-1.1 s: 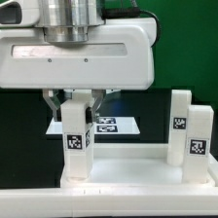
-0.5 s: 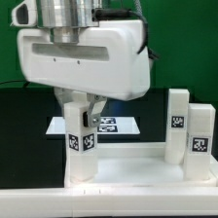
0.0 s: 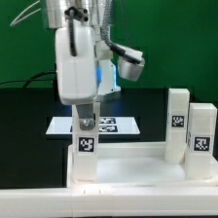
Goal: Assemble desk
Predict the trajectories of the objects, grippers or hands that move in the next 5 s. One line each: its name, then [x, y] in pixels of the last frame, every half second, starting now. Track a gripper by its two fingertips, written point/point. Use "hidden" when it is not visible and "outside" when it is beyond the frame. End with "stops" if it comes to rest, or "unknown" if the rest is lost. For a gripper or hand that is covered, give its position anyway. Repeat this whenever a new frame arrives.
gripper: [89, 121]/[88, 127] [88, 120]/[94, 131] [78, 123]/[108, 132] [71, 123]/[112, 129] [84, 125]/[98, 129] [96, 124]/[97, 130] [107, 127]/[97, 134] [91, 125]/[108, 135] [78, 127]/[115, 133] [81, 128]/[103, 132] [90, 129]/[98, 135]

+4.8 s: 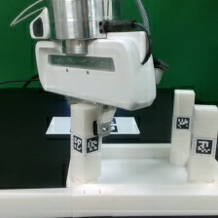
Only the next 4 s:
white square desk leg: [86, 144] [87, 143] [86, 143] [85, 142] [85, 142] [86, 143] [85, 143] [83, 142] [82, 142]
gripper: [85, 129]/[99, 133] [97, 127]/[94, 134] [97, 128]/[92, 138] [84, 124]/[105, 135] [70, 124]/[114, 128] [75, 127]/[100, 130] [80, 126]/[93, 131] [90, 122]/[86, 129] [87, 124]/[78, 131]

